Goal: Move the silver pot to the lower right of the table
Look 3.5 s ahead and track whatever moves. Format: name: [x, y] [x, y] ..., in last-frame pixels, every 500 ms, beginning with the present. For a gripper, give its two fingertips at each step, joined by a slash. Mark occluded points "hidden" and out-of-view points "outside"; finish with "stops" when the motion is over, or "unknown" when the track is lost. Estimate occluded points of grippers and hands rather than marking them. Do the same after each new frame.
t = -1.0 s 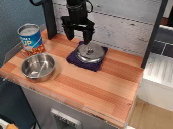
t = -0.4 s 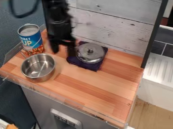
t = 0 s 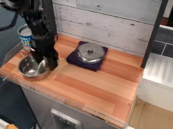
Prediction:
silver pot: [35, 66] [34, 66] [36, 67] [55, 78] [75, 85] [96, 88] [105, 88] [104, 89]
black robot gripper: [39, 62]/[52, 70] [43, 70]/[50, 75] [45, 72]/[49, 75] [69, 85]/[73, 88] [92, 94]/[97, 97] [113, 96]/[117, 100] [121, 95]/[127, 99] [117, 95]/[128, 98]

